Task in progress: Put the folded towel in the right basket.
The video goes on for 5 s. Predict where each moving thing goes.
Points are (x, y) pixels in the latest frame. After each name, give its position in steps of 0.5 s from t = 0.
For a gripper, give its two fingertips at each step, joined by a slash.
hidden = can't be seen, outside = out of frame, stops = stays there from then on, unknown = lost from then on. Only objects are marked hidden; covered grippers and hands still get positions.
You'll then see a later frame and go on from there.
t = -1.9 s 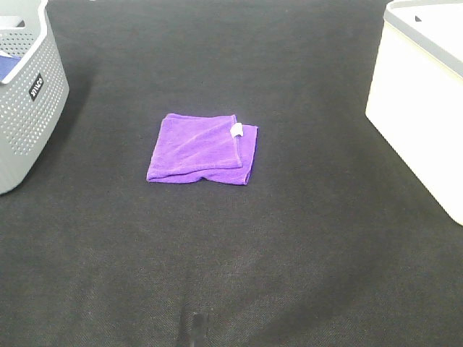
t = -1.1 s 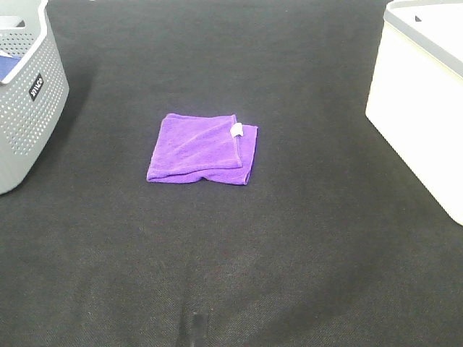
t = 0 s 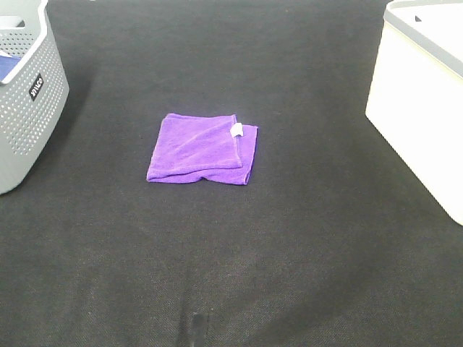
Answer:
black robot gripper: outside outside outside outside outside outside (343, 6)/(407, 49) (300, 54)/(357, 89) (258, 101)/(306, 130) (232, 124)/(275, 151) (199, 134)/(238, 150)

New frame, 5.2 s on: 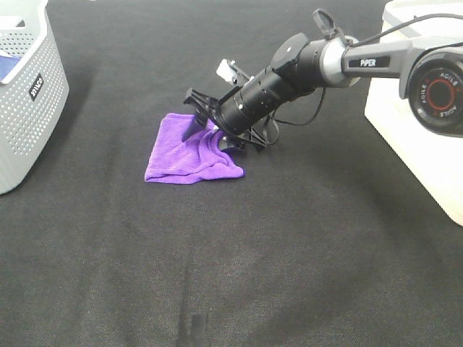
folded purple towel: (191, 151) (194, 154) (260, 43) hidden (459, 48) hidden hidden hidden hidden hidden hidden
black robot gripper: (184, 140)/(221, 150) (201, 151)/(211, 150) (262, 16)/(269, 17) outside outside (456, 24)/(462, 25) outside outside outside outside outside

